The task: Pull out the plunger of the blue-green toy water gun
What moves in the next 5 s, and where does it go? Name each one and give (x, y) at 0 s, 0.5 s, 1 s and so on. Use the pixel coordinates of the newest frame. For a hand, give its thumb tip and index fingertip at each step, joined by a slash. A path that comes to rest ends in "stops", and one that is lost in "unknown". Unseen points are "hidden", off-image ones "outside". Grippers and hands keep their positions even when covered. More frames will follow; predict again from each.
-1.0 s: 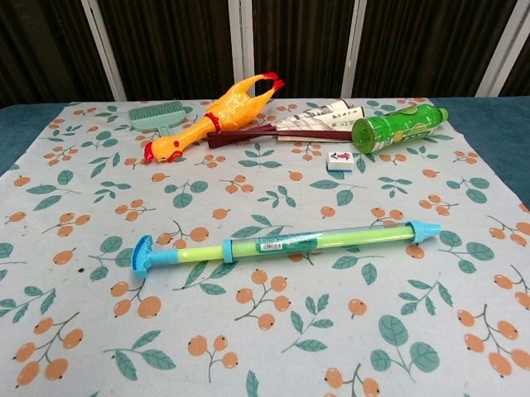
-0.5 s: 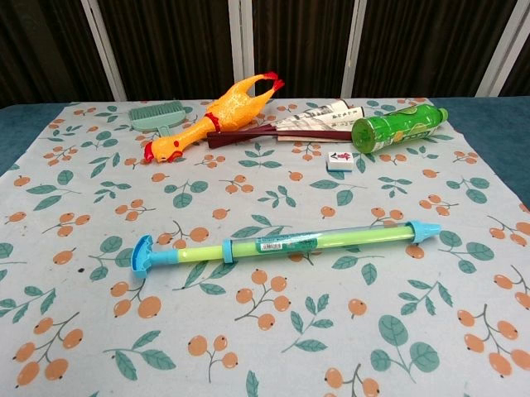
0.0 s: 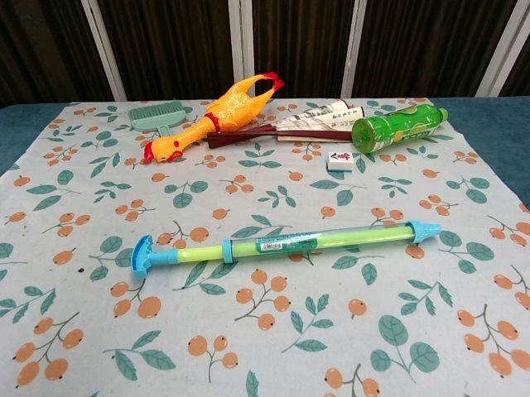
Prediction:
blue-green toy water gun: (286, 245) (286, 245) (286, 245) (286, 245) (285, 245) (280, 246) (259, 238) (269, 237) (278, 239) (281, 240) (284, 242)
left robot hand: outside outside (96, 217)/(110, 183) (157, 249)/(166, 219) (166, 263)/(173, 236) (159, 260)/(163, 242) (135, 242)/(138, 227) (142, 235)/(145, 219) (149, 233)/(151, 218) (152, 237)/(154, 222) (155, 238)/(157, 223)
right robot hand: outside outside outside outside outside outside outside outside (436, 251)/(403, 180) (425, 258)/(403, 211) (421, 268)/(406, 234)

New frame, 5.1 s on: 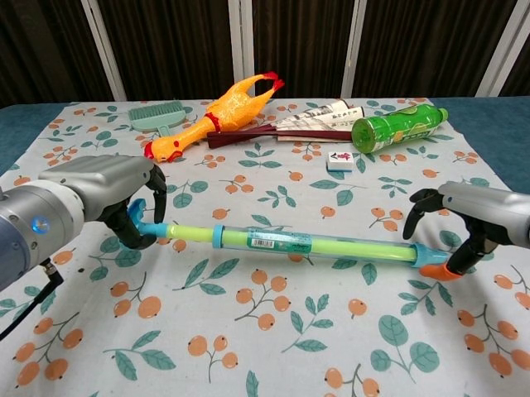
blue-green toy water gun: (285, 242) (286, 244) (286, 244) (285, 236) (282, 221) (277, 213) (279, 203) (278, 193) (282, 192) (288, 195) (292, 207)
left robot hand: (156, 238)/(158, 223) (156, 240)/(158, 225) (154, 240)/(157, 225) (149, 239)/(151, 224) (131, 228)/(131, 213) (100, 221)/(101, 206) (79, 214)/(80, 199) (62, 205)/(62, 190) (54, 205)/(55, 190) (52, 213)/(65, 182) (40, 211)/(75, 134)
right robot hand: (421, 270)/(407, 238) (417, 271)/(407, 244) (419, 269)/(415, 246) (423, 253)/(419, 230) (436, 236)/(434, 214) (452, 225)/(450, 203) (475, 214)/(473, 193) (491, 205)/(489, 182) (505, 202)/(504, 180) (513, 197)/(509, 160) outside

